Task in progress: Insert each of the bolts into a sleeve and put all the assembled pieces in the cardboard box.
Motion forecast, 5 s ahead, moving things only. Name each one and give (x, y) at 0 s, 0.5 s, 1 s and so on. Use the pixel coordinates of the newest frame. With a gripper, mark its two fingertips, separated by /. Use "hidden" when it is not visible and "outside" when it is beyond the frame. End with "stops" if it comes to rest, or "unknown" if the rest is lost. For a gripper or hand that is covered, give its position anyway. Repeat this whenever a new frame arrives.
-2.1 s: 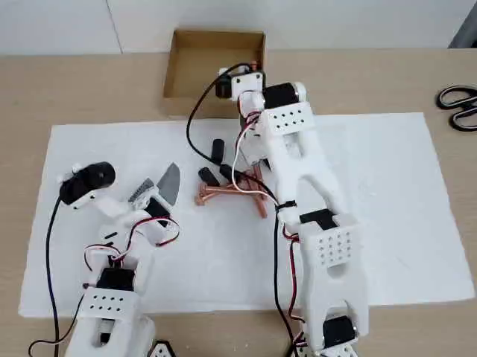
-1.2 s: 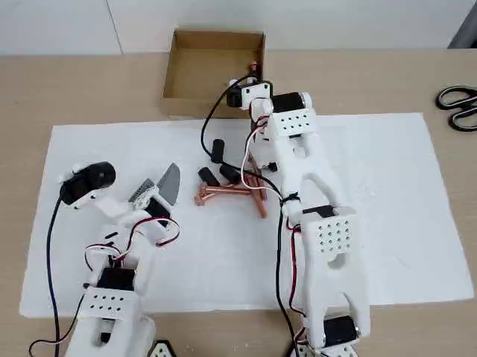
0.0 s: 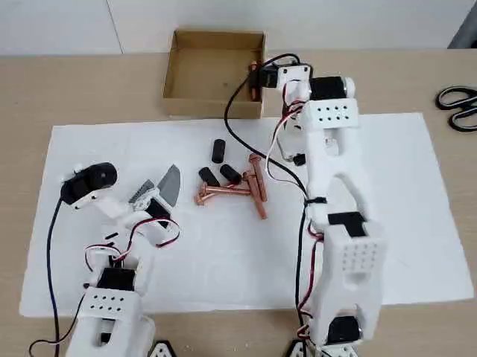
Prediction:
left gripper: (149, 179)/(174, 164) (149, 180)/(175, 165) (150, 180)/(175, 165) (150, 180)/(175, 165) (156, 180)/(183, 168) (166, 177)/(193, 168) (179, 158)/(204, 152) (225, 160)/(249, 160) (241, 163)/(266, 163) (247, 164)/(269, 162) (244, 167)/(265, 165)
right gripper: (287, 136)/(300, 135) (285, 144)/(300, 143) (283, 152)/(299, 151) (281, 159)/(298, 157) (281, 159)/(296, 158) (315, 144)/(328, 145) (331, 144)/(344, 146) stops

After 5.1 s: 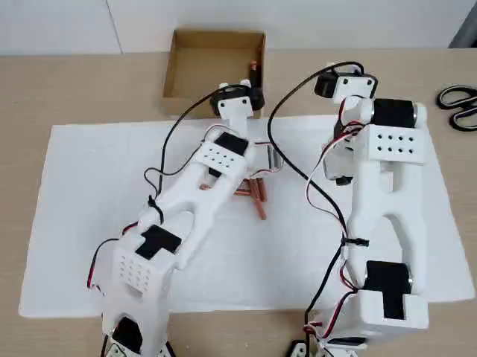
black sleeve: hidden hidden hidden hidden hidden hidden (347, 190) (323, 181) (298, 188) (272, 196) (257, 202)
copper bolt: (259, 177) (259, 177) (262, 175) (260, 162) (236, 136) (212, 117) (200, 111) (183, 109) (179, 127) (176, 146) (187, 154)
left gripper: (244, 168)/(265, 165) (249, 168)/(263, 166) (256, 165)/(265, 164) (255, 150)/(265, 149) (231, 123)/(241, 123) (206, 104)/(216, 103) (193, 99)/(205, 98) (175, 103)/(190, 103) (171, 123)/(187, 122) (167, 143)/(185, 142) (178, 151)/(196, 150)
right gripper: (333, 145)/(346, 147) (333, 145)/(346, 147) (333, 145)/(346, 147) (333, 146)/(346, 148) (340, 149)/(353, 151) (350, 172)/(365, 172) (339, 197)/(355, 194) (315, 189)/(331, 184) (290, 196)/(305, 190) (264, 202)/(280, 196) (248, 207)/(264, 201)

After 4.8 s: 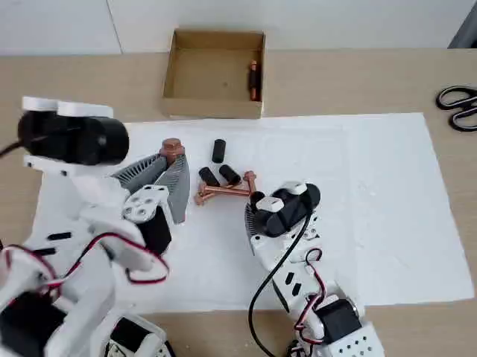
black sleeve: (257, 201) (256, 204) (234, 216) (234, 216) (230, 220) (230, 220) (230, 220) (230, 221) (230, 221) hidden hidden
copper bolt: (174, 157) (206, 149) (224, 164) (221, 164) (221, 165) (220, 169) (220, 173) (221, 176) (224, 187) (225, 195) (226, 203)
left gripper: (164, 155)/(183, 154) (198, 145)/(215, 144) (216, 162)/(233, 162) (213, 160)/(230, 161) (213, 161)/(230, 163) (212, 165)/(229, 166) (211, 169)/(228, 170) (213, 173)/(230, 175) (216, 184)/(233, 186) (218, 194)/(234, 196) (220, 202)/(235, 205)
right gripper: (249, 206)/(265, 200) (247, 209)/(263, 203) (226, 225)/(241, 214) (226, 225)/(241, 214) (223, 229)/(238, 218) stops

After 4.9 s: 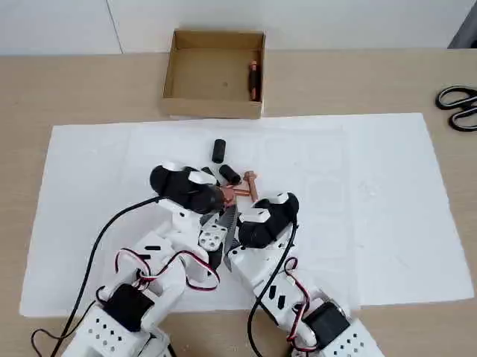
black sleeve: hidden hidden (227, 217) (242, 210) (262, 202) (282, 193) (275, 141) (258, 66) (255, 48) hidden hidden
copper bolt: (227, 202) (226, 207) (227, 209) (243, 202) (263, 194) (282, 186) (276, 133) (258, 59) (256, 42) hidden hidden
left gripper: (220, 202)/(236, 205) (219, 205)/(234, 208) (214, 207)/(241, 216) (192, 202)/(221, 209) (167, 196)/(193, 198) (142, 191)/(166, 187) (138, 190)/(162, 186) (138, 190)/(162, 186) (138, 192)/(162, 189) stops
right gripper: (223, 230)/(238, 219) (222, 229)/(237, 218) (221, 227)/(236, 216) (236, 217)/(251, 208) (254, 205)/(270, 198) (273, 194)/(290, 189) (267, 143)/(283, 138) (250, 69)/(266, 65) (244, 53)/(261, 49) (231, 59)/(252, 54) (226, 49)/(250, 45)

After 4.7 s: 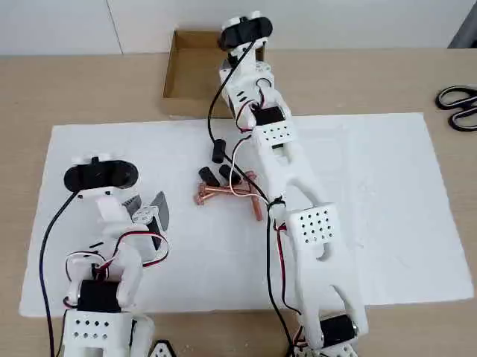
right gripper: (226, 61)/(249, 56) (227, 41)/(250, 37) (228, 42)/(251, 38) (229, 73)/(251, 69) (229, 104)/(251, 99) (225, 130)/(246, 124) (214, 156)/(234, 149) (213, 172)/(232, 163) (219, 174)/(232, 167) (242, 154)/(255, 149) (274, 139)/(287, 137)

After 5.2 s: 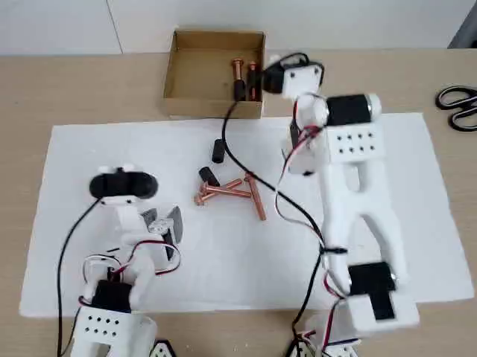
left gripper: (155, 208)/(178, 206) (159, 205)/(182, 202) (161, 203)/(183, 200) (161, 203)/(183, 200) (161, 203)/(183, 200) (161, 203)/(183, 200) (182, 188)/(204, 185) (213, 178)/(234, 176) (233, 182)/(254, 180) (239, 185)/(260, 181) (244, 189)/(262, 185)
right gripper: (292, 151)/(306, 150) (287, 176)/(300, 174) (284, 187)/(298, 185) (284, 189)/(297, 187) (286, 187)/(300, 185) (297, 170)/(312, 168) (319, 159)/(332, 159) (344, 151)/(358, 153) (350, 152)/(363, 155) stops

